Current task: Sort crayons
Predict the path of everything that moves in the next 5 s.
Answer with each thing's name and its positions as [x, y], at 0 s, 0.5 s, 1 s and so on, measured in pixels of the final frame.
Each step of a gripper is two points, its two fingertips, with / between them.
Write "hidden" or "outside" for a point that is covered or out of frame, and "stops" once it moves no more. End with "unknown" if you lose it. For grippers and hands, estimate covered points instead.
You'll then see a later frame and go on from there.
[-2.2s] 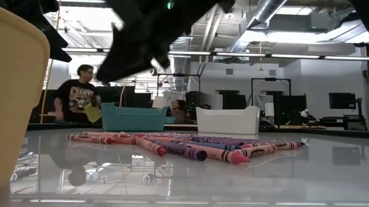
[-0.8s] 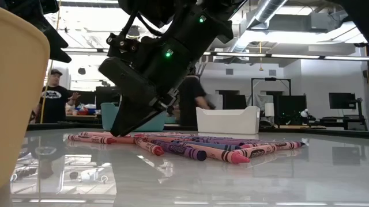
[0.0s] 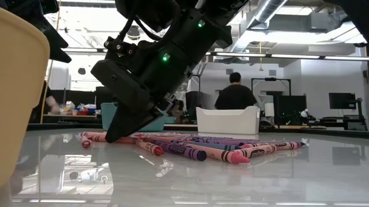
red crayon: [117, 139] [117, 139] [126, 122] [135, 106] [143, 96] [149, 98] [152, 99] hidden hidden hidden hidden
robot's right gripper: [121, 149]/[123, 148] [118, 140]/[119, 140] [123, 113]/[124, 113] [132, 98]/[132, 98] [142, 92]/[142, 92] [149, 96]/[151, 97] [146, 91]/[149, 93] [172, 59]/[175, 62] [263, 35]/[263, 37] outside outside/[174, 0]

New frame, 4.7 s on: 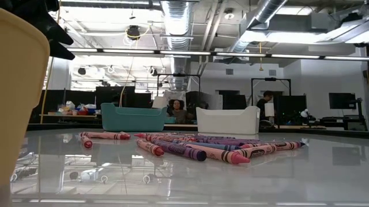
blue crayon: [179, 134] [179, 134] [179, 134] [179, 134] [179, 134] [179, 134] [179, 134] [179, 134] [180, 120] [205, 93] hidden
robot's right gripper: outside [156, 37]/[160, 41] [159, 78]/[161, 76] [175, 104]/[174, 103] [175, 127]/[174, 125] [176, 131]/[175, 129] [178, 136]/[177, 135] [183, 145]/[183, 145] [183, 130]/[183, 130] [210, 84]/[210, 84] [233, 100]/[234, 100]

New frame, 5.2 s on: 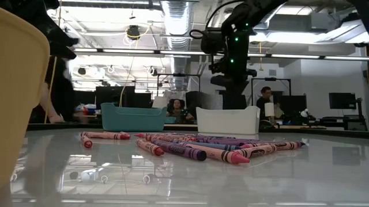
robot's left gripper: [77, 54]/[75, 42] [77, 54]/[75, 41] [77, 53]/[75, 40] [74, 55]/[70, 41] [79, 41]/[72, 25] stops
robot's right gripper: [232, 104]/[235, 103] [222, 72]/[225, 74] [224, 64]/[226, 66] [213, 93]/[215, 92] [238, 92]/[238, 96] [220, 117]/[222, 118] [219, 138]/[222, 137] [214, 125]/[217, 124] [222, 135]/[225, 133] [216, 128]/[219, 127] [219, 131]/[223, 130]

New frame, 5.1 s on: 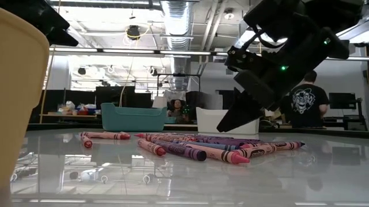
blue crayon: [216, 139] [216, 139] [216, 139] [223, 136] [219, 74] [232, 95] hidden hidden hidden hidden hidden
pink crayon: [254, 152] [254, 152] [254, 152] [254, 152] [254, 152] [254, 152] [254, 152] [254, 152] [254, 152] [258, 152] [262, 153]
pink crayon: [271, 147] [271, 147] [271, 147] [271, 147] [271, 147] [271, 147] [271, 147] [271, 147] [271, 147] [277, 148] [282, 149]
robot's right gripper: [219, 131]/[223, 130] [220, 136]/[224, 135] [230, 146]/[232, 145] [228, 134]/[228, 134] [223, 74]/[223, 74] [231, 90]/[235, 91] [223, 72]/[227, 76] [250, 113]/[248, 113] [240, 145]/[241, 142] [241, 146]/[242, 145] [239, 142]/[239, 142]

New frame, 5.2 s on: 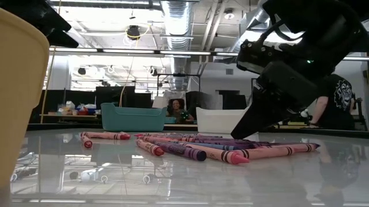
purple crayon: [227, 141] [226, 141] [225, 140] [232, 127] [343, 52] hidden hidden hidden hidden hidden hidden
robot's right gripper: [237, 141]/[238, 141] [235, 141]/[236, 140] [247, 148]/[248, 147] [246, 125]/[246, 125] outside outside outside outside [254, 84]/[256, 88] [232, 123]/[234, 124] [231, 148]/[233, 147]

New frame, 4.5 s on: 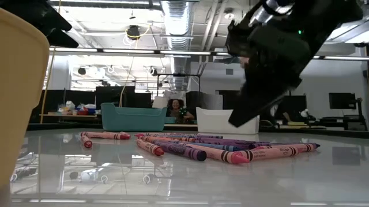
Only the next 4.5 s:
purple crayon: [224, 142] [224, 142] [223, 142] [305, 62] hidden hidden hidden hidden hidden hidden
robot's right gripper: [232, 123]/[234, 124] [231, 148]/[233, 147] [232, 141]/[232, 141] [312, 53]/[312, 53] outside outside outside outside/[351, 15] [220, 84]/[220, 88] [225, 130]/[224, 130]

